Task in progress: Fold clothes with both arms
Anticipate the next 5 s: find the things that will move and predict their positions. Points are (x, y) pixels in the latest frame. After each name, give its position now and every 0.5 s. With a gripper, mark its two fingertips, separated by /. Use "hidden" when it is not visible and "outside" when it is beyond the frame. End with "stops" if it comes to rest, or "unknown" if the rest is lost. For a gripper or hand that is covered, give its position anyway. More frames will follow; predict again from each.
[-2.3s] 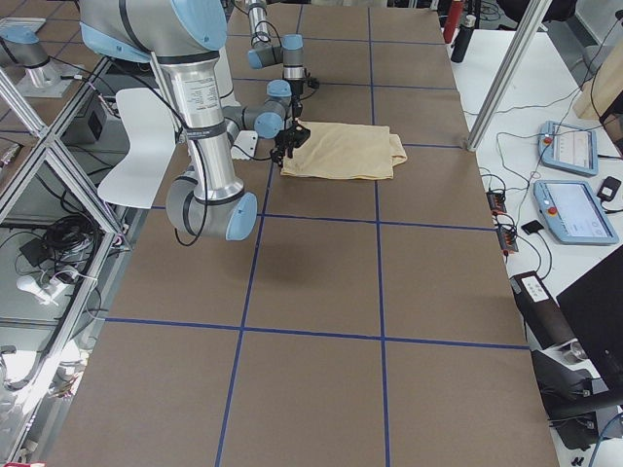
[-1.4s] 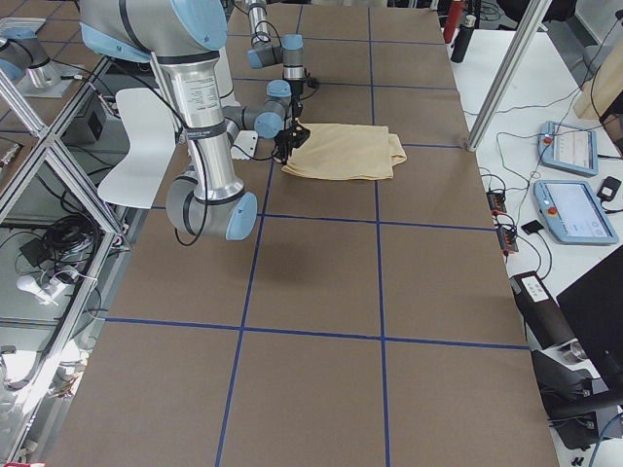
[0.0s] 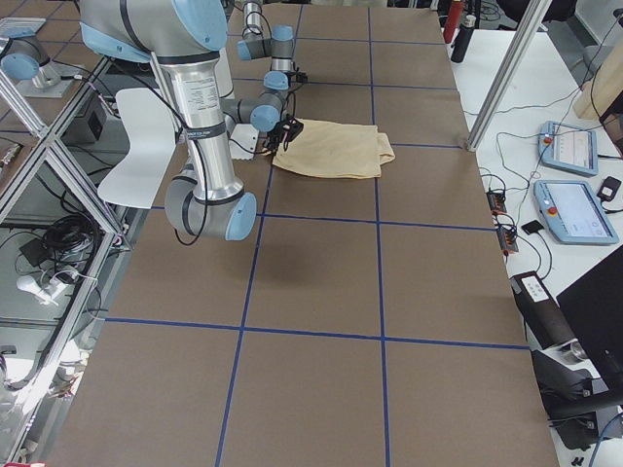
pale yellow shirt: (333, 149) (337, 149) (340, 149) (344, 149) (350, 149) stops
robot's left gripper: (280, 121)/(281, 121) (276, 121)/(276, 121) (302, 111)/(302, 111) (339, 108)/(339, 108) (355, 115)/(356, 115) (363, 118)/(364, 118) (366, 122)/(366, 122) (366, 121)/(366, 121) (362, 116)/(368, 117) (357, 96)/(366, 96) (356, 84)/(364, 84)
robot's right gripper: (275, 154)/(274, 154) (274, 151)/(274, 151) (303, 144)/(302, 145) (331, 140)/(331, 141) (354, 147)/(354, 147) (364, 150)/(364, 150) (365, 157)/(364, 157) (366, 154)/(365, 155) (369, 147)/(362, 156) (363, 129)/(352, 146) (347, 133)/(343, 149)

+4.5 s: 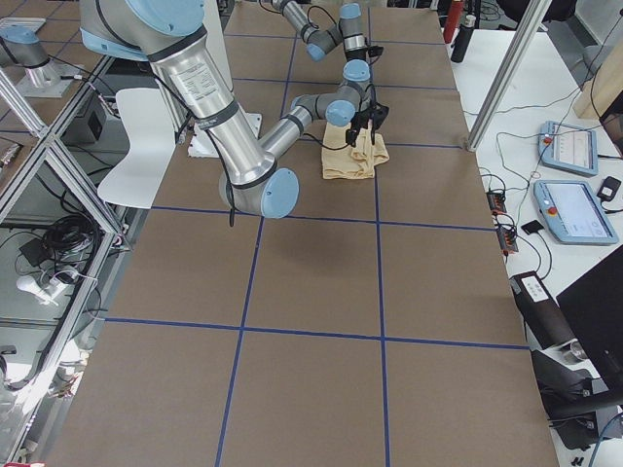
robot's left gripper: (356, 96)/(366, 96) (356, 84)/(364, 84) (356, 80)/(363, 80) (355, 80)/(363, 80) (355, 80)/(362, 80) (355, 80)/(362, 80) (355, 80)/(362, 80) (355, 79)/(362, 79) (356, 77)/(363, 77) (357, 76)/(365, 76) (363, 66)/(370, 66)
robot's right gripper: (364, 129)/(353, 146) (348, 133)/(343, 149) (351, 138)/(350, 153) (363, 138)/(363, 153) (383, 138)/(383, 153) (389, 134)/(389, 149) (381, 119)/(381, 135) (371, 128)/(373, 142) (378, 134)/(380, 149) (387, 131)/(389, 147) (395, 120)/(397, 136)

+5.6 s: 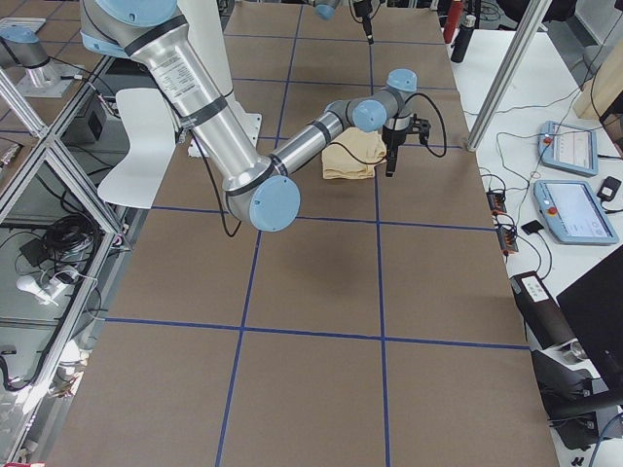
robot's left gripper: (370, 41)/(371, 45) (373, 20)/(370, 27) (375, 9)/(370, 17) (369, 5)/(363, 15) (362, 6)/(356, 15) outside/(353, 10) outside stops
robot's right gripper: (389, 158)/(389, 176) (382, 209)/(387, 232) (371, 253)/(377, 281) (367, 264)/(371, 293) (366, 265)/(370, 294) (358, 277)/(360, 308) (346, 282)/(346, 314) (339, 285)/(340, 318) (338, 296)/(339, 331) (332, 302)/(332, 338) (331, 303)/(330, 339)

